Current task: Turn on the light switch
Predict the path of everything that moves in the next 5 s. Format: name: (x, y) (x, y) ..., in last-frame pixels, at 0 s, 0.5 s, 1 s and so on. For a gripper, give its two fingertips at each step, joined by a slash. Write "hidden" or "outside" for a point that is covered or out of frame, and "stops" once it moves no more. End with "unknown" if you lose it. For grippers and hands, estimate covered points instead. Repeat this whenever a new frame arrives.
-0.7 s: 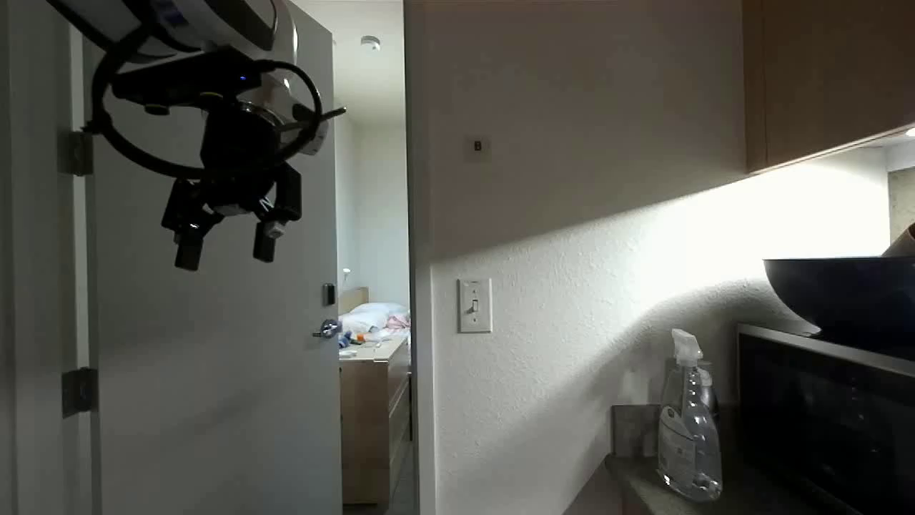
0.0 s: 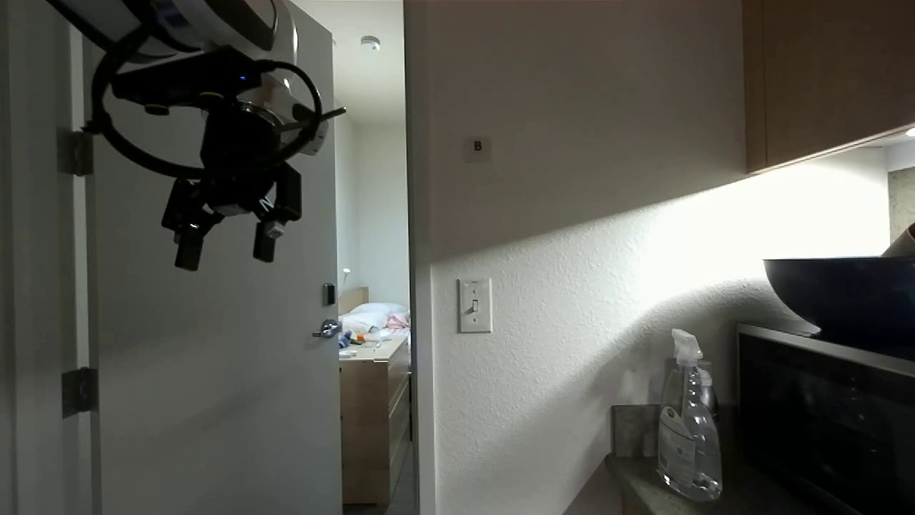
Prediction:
gripper: (262, 261)/(193, 270) (308, 271)/(252, 285) (359, 294)/(304, 316) (405, 289)/(355, 308) (501, 307)/(454, 318) (514, 309)/(468, 317) (527, 280)/(485, 279) (519, 293)/(478, 287) (465, 355)/(431, 338) (471, 358)/(438, 339) (488, 345)/(455, 324)

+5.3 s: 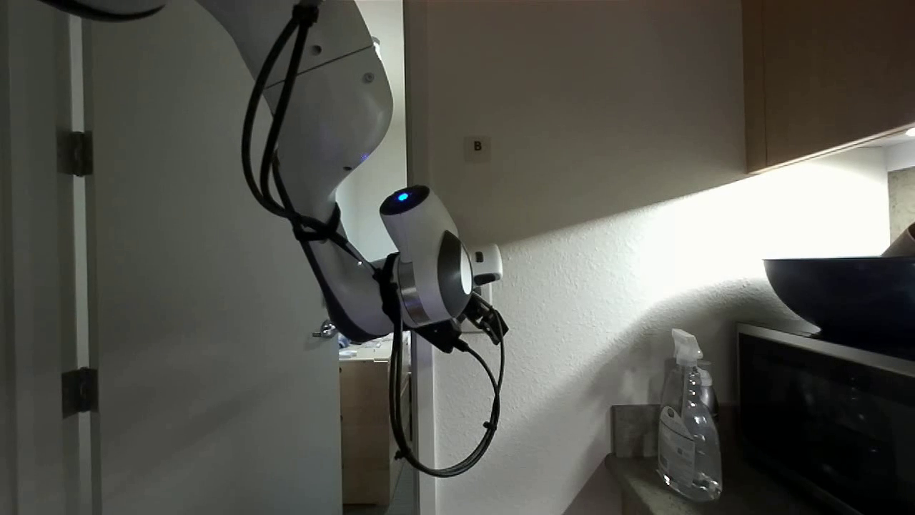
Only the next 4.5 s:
gripper: (496, 341)/(463, 321) (508, 340)/(475, 320) (505, 318)/(471, 302) (509, 307)/(473, 294) (518, 329)/(485, 311) (522, 339)/(491, 318) (515, 334)/(484, 314) (515, 333)/(483, 313) (513, 281)/(479, 265) (511, 245)/(477, 231)

